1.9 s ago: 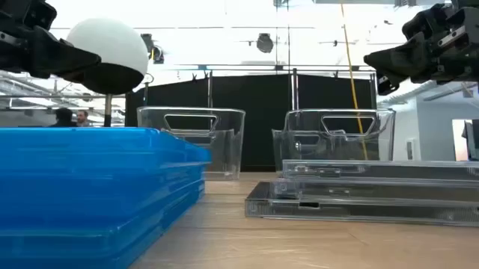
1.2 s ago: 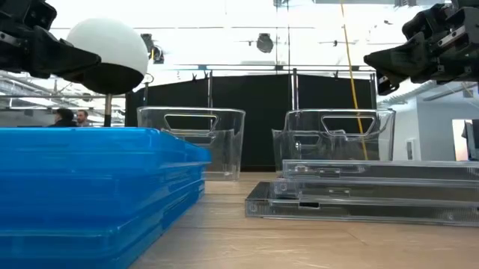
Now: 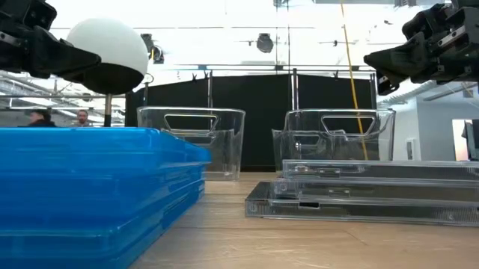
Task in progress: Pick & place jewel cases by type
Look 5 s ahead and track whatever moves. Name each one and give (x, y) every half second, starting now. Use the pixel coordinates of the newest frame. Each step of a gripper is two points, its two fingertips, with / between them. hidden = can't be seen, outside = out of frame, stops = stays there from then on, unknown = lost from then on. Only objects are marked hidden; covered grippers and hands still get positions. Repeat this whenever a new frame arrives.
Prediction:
left gripper: (100, 59)/(81, 81) (101, 54)/(79, 85) (102, 36)/(80, 71) (110, 29)/(93, 37) (112, 76)/(102, 46) (86, 125)/(95, 97) (79, 149)/(101, 123) (75, 149)/(103, 126) (77, 149)/(100, 129) (99, 122)/(116, 102) (121, 95)/(133, 74)
right gripper: (364, 59)/(380, 93) (364, 56)/(380, 91) (365, 47)/(379, 86) (366, 38)/(379, 81) stops

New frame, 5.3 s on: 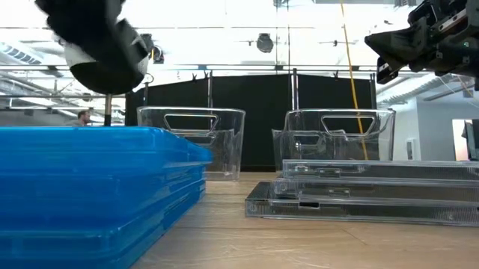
blue Blu-ray case: (94, 149) (94, 149) (89, 150) (85, 151) (83, 151) stops
blue Blu-ray case: (88, 191) (88, 191) (85, 192) (81, 192) stops
blue Blu-ray case: (87, 232) (87, 232) (83, 233) (80, 234) stops
left gripper: (135, 79)/(142, 58) (216, 108)/(218, 90) (218, 147)/(222, 137) (206, 142)/(210, 136) (207, 118)/(212, 113) (202, 112)/(207, 107) (188, 132)/(193, 127) (174, 152)/(180, 147) (191, 144)/(197, 140) (186, 154)/(192, 150) (142, 136)/(155, 131)

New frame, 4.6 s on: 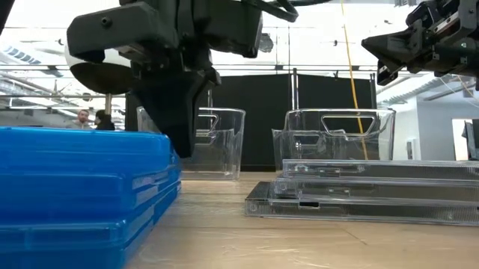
left gripper: (184, 157)/(190, 153) (131, 131)/(147, 126) (78, 106)/(103, 98) (25, 80)/(60, 70) outside outside outside outside outside outside outside
right gripper: (362, 43)/(379, 84) (362, 44)/(379, 86) (362, 45)/(379, 87) (362, 46)/(379, 88) (361, 48)/(379, 89) stops

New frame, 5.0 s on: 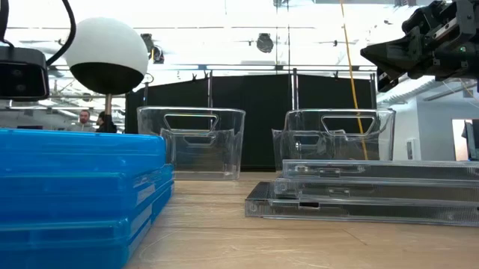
blue Blu-ray case: (76, 152) (76, 152) (83, 143) (76, 62) (115, 9) (173, 18) (197, 55) (194, 82) (188, 107) (192, 124) (197, 141)
left gripper: outside outside (13, 108)/(9, 142) (17, 76)/(26, 116) outside outside (180, 40)/(176, 37) (176, 50)/(172, 46) (177, 77)/(171, 74) (173, 92)/(168, 87) (170, 106)/(164, 99)

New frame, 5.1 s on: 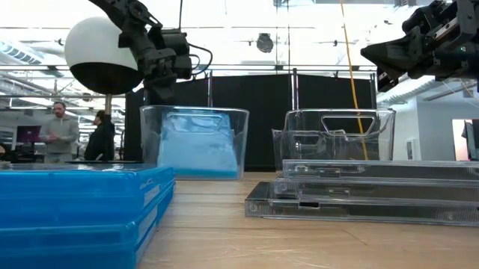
blue Blu-ray case: (198, 145) (199, 157) (200, 169) stops
left gripper: (169, 109)/(163, 102) (177, 81)/(170, 70) (185, 53)/(177, 38) (158, 27)/(151, 28) (122, 2)/(117, 23) (133, 56)/(119, 71) (129, 83)/(107, 95) (122, 90)/(98, 94) (120, 94)/(96, 87) (118, 99)/(94, 81) (117, 103)/(93, 82)
right gripper: (361, 52)/(379, 91) (361, 52)/(379, 91) (361, 52)/(379, 91) (361, 52)/(379, 91) (361, 52)/(379, 91) (359, 53)/(378, 90) (346, 38)/(371, 60) (364, 47)/(380, 53) (406, 79)/(402, 75) (449, 112)/(424, 97) (470, 163)/(443, 151)

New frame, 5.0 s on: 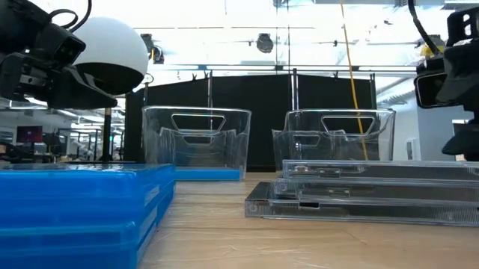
clear CD jewel case: (383, 171) (383, 171) (382, 172) (381, 172) (371, 174) (367, 174) (367, 174) (367, 174) (367, 174) (366, 174) (361, 174)
clear CD jewel case: (379, 191) (379, 191) (377, 192) (375, 193) (370, 195) (369, 195) stops
left gripper: (117, 103)/(93, 82) (117, 103)/(93, 82) (117, 105)/(94, 84) (117, 106)/(94, 85) (117, 106)/(94, 85) (117, 106)/(94, 85) (115, 109)/(100, 89) stops
right gripper: (470, 163)/(443, 151) (466, 172)/(455, 162) (462, 170)/(451, 160) (459, 169)/(448, 158) (455, 169)/(444, 158) (458, 165)/(447, 155) outside outside (472, 143)/(448, 132) (463, 170)/(448, 158) (451, 172)/(438, 159)

